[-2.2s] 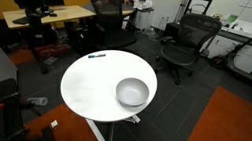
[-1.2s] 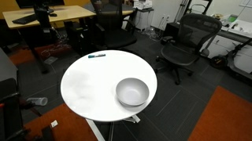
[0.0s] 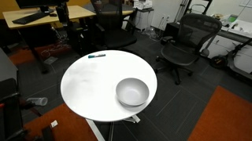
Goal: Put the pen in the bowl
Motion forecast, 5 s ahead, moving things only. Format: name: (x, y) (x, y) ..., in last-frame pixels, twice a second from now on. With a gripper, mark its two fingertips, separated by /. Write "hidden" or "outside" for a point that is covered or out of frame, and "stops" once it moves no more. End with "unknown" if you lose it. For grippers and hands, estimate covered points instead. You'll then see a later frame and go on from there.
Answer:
gripper: (68, 30)/(68, 23) (75, 31)/(75, 25) (81, 34)/(80, 29) (86, 39)/(84, 33) (89, 44)/(87, 38) (89, 49)/(88, 44) (92, 53)/(90, 47) (94, 55)/(93, 49) (96, 56)/(95, 50) (96, 57)/(95, 51) (97, 58)/(96, 54)

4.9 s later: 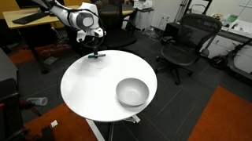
teal marker pen: (97, 56) (97, 56) (98, 56) (102, 52) (105, 56) (110, 63) (116, 70) (123, 74) (129, 78) (131, 85) (131, 96)
gripper: (96, 58)/(95, 53) (97, 57)/(96, 55) (97, 55)/(97, 54) (102, 52)/(102, 51) (104, 56)/(105, 54) (107, 65)/(108, 63) (114, 71)/(115, 69) (121, 75)/(121, 72) (127, 78)/(128, 76) (129, 83)/(131, 80) (131, 83)/(136, 74)

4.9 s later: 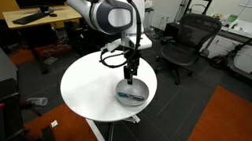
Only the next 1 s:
gripper: (131, 84)/(135, 75) (134, 75)/(139, 65) (132, 68)/(137, 57)

